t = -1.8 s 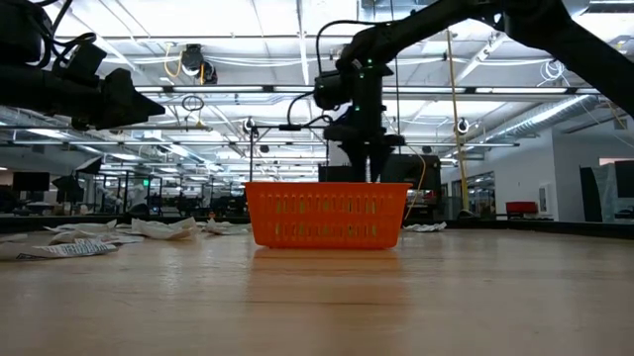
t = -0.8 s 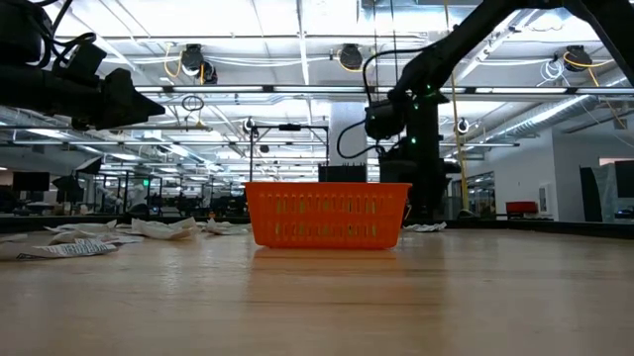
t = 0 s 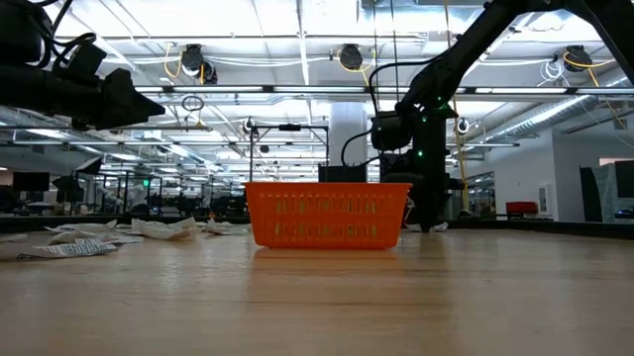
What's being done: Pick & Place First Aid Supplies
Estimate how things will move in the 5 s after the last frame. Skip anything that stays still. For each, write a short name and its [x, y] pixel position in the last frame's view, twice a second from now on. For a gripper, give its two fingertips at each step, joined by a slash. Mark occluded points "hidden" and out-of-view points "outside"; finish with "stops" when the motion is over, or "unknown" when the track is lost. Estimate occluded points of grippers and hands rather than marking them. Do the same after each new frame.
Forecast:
small white packet: [421, 227] [442, 196] [391, 178] [351, 175] hidden hidden hidden hidden hidden hidden hidden
small white packet: [432, 226] [432, 226] [432, 226] [432, 226] [432, 226] [432, 226] [432, 226] [432, 226] [432, 226] [433, 223] [434, 213]
robot's right gripper: [428, 227]/[428, 227] [446, 190]/[446, 190] [407, 168]/[407, 168] [364, 176]/[364, 176] [357, 201]/[357, 201] [353, 192]/[358, 191] [358, 188]/[374, 187] [391, 188]/[403, 187] [423, 192]/[433, 190] [432, 220]/[442, 216] [440, 221]/[441, 220]

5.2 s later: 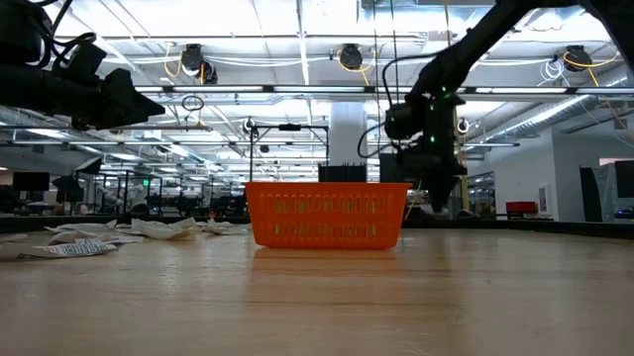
small white packet: [435, 210] [422, 183] [375, 171] [350, 173] hidden hidden hidden hidden hidden hidden hidden
robot's right gripper: [440, 204]/[440, 204] [437, 179]/[437, 179] [380, 168]/[380, 168] [343, 186]/[343, 186] [311, 192]/[311, 192] [299, 171]/[307, 170] [352, 125]/[366, 117] [423, 92]/[440, 88] [450, 103]/[467, 107] [467, 138]/[483, 145] [473, 129]/[489, 140]

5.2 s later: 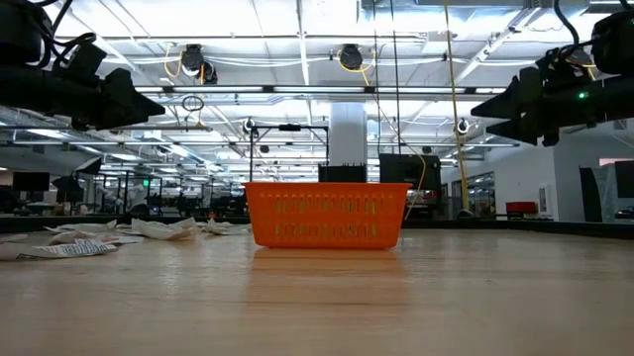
robot's left gripper: [150, 119]/[167, 112] [150, 119]/[167, 112] [150, 117]/[167, 110] [147, 99]/[164, 92] [169, 120]/[186, 115] [149, 146]/[170, 135] [153, 156]/[180, 146] [144, 156]/[181, 151] [133, 155]/[162, 155] [122, 191]/[152, 194] [129, 228]/[157, 233]

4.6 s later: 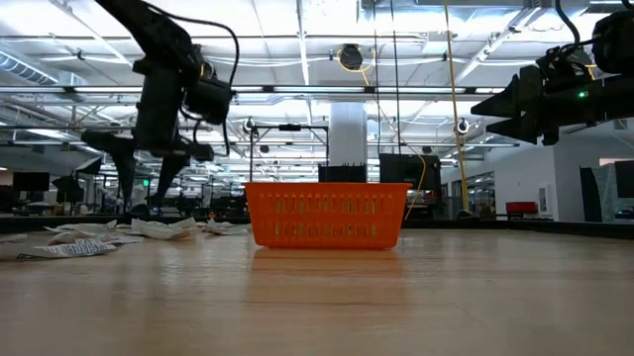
white bandage packet: [157, 226] [157, 226] [157, 226] [160, 207] [183, 179] [225, 167] [277, 165] [317, 172] [321, 174] hidden hidden
robot's left gripper: [123, 200]/[153, 204] [134, 231]/[161, 235] [148, 233]/[153, 234] [157, 214]/[157, 214] [172, 184]/[172, 184] [217, 173]/[217, 173] [283, 166]/[283, 166] [313, 177]/[313, 177] [317, 177]/[317, 177] [302, 176]/[302, 173] [265, 173]/[271, 170]

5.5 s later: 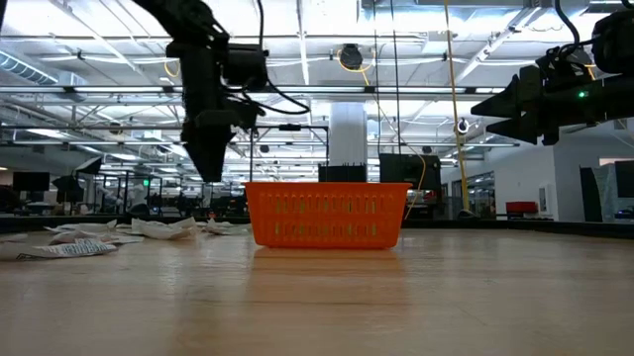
white bandage packet: [227, 228] [227, 228] [227, 228] [218, 212] [208, 191] [197, 170] [247, 168] [296, 167] hidden hidden hidden
robot's left gripper: [211, 184]/[220, 185] [210, 204]/[216, 203] [222, 221]/[224, 223] [219, 232]/[220, 234] [214, 212]/[214, 212] [185, 176]/[185, 176] [241, 160]/[241, 160] [289, 165]/[289, 165] [311, 201]/[311, 201] [310, 207]/[309, 206] [291, 177]/[298, 172]

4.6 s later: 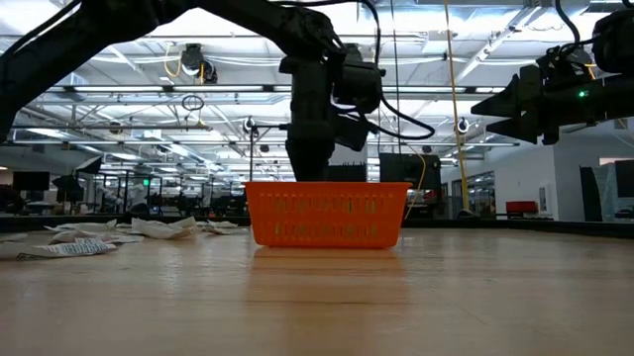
robot's left gripper: [307, 205]/[307, 204] [282, 177]/[291, 172] [211, 189]/[226, 187] [196, 196]/[217, 196] [234, 204]/[256, 202] [252, 216]/[270, 214] [250, 228]/[262, 229] [257, 229]/[257, 229] [239, 201]/[239, 201] [204, 182]/[204, 182] [198, 177]/[198, 177]

